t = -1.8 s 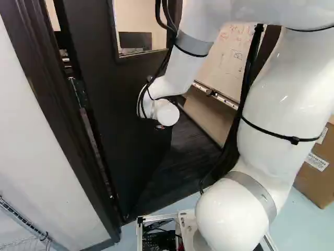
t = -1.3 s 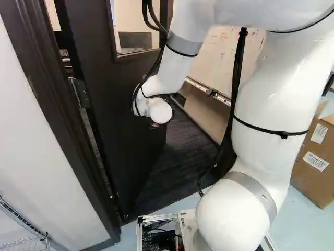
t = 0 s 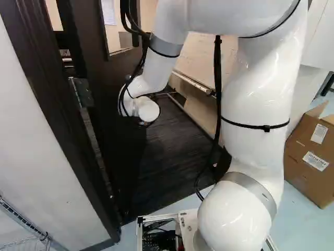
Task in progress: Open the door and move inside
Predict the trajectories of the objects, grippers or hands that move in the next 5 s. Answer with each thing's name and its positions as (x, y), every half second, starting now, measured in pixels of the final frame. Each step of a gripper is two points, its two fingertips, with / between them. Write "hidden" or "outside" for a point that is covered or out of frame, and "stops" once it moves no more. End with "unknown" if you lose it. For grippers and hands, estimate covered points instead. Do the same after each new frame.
dark door with window: (111, 88) (106, 88) (103, 88) (98, 88) (94, 89) (91, 90) (88, 92) stops
robot's right gripper: (127, 96)/(148, 98) (122, 96)/(143, 96) (116, 95)/(138, 94) (110, 95)/(132, 92) (107, 95)/(129, 92) (108, 95)/(130, 91) (117, 93)/(138, 90) (121, 92)/(142, 90) (128, 93)/(149, 91) (141, 96)/(162, 94) (157, 102)/(179, 101)

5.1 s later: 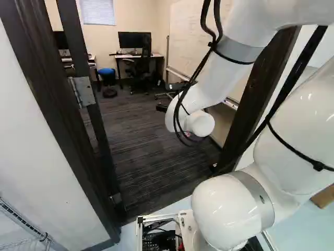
dark door with window: (87, 92) (87, 92) (87, 92) (87, 93) (84, 95) (82, 97) (81, 99) (79, 103) (74, 109) (64, 120) (56, 127)
robot's right gripper: (160, 104)/(181, 102) (169, 110)/(191, 109) (173, 113)/(195, 112) stops

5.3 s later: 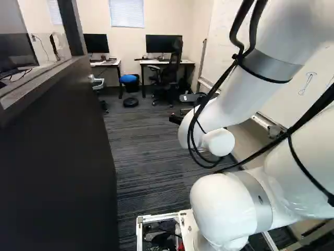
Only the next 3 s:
dark door with window: (52, 131) (50, 132) (47, 136) (44, 144) (39, 162) (34, 183) (29, 205)

